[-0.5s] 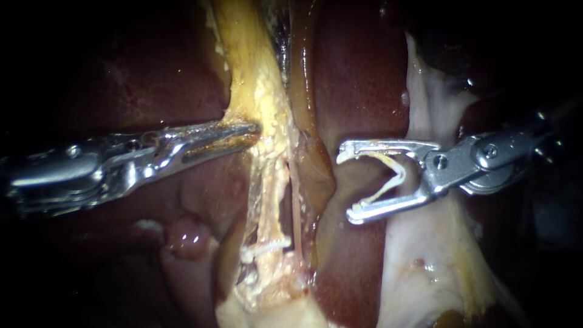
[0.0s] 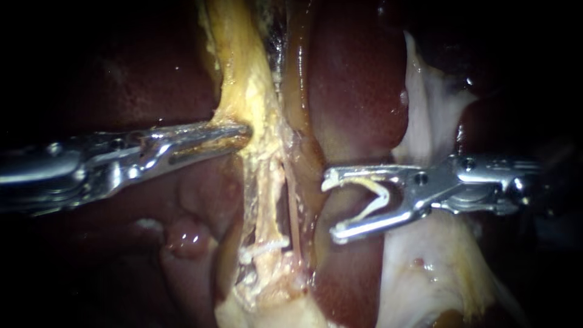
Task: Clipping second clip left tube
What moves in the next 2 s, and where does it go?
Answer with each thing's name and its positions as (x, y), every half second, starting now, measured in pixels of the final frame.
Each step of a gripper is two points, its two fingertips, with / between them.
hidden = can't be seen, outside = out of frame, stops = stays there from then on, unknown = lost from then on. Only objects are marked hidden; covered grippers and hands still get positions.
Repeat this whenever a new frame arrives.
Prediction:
white surgical clip: (360, 201) (308, 233) (294, 229) (269, 246) (259, 252)
yellow gallbladder with duct: (251, 114) (237, 117) stops
left gripper: (251, 130)/(249, 140) (231, 135)/(230, 145) (233, 139)/(231, 149) stops
right gripper: (324, 179)/(333, 236) (281, 218)/(287, 261) (272, 212)/(269, 256) (253, 228)/(242, 280) (248, 243)/(228, 274)

